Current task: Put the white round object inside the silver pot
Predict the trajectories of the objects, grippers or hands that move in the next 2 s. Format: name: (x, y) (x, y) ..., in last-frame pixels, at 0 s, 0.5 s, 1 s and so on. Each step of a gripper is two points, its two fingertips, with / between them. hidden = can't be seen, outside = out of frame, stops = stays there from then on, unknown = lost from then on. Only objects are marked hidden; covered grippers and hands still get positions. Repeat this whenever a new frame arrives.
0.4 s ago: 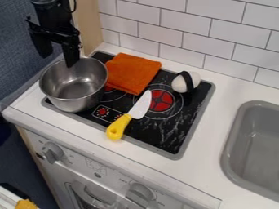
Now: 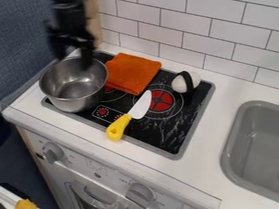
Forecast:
white sushi ball with black band: (186, 82) (184, 81) (178, 75) (171, 70) (164, 65)
black robot gripper: (61, 58)/(86, 69) (130, 49)/(151, 65) (137, 56)/(157, 69) (144, 63)/(163, 73) (152, 70)/(168, 77)

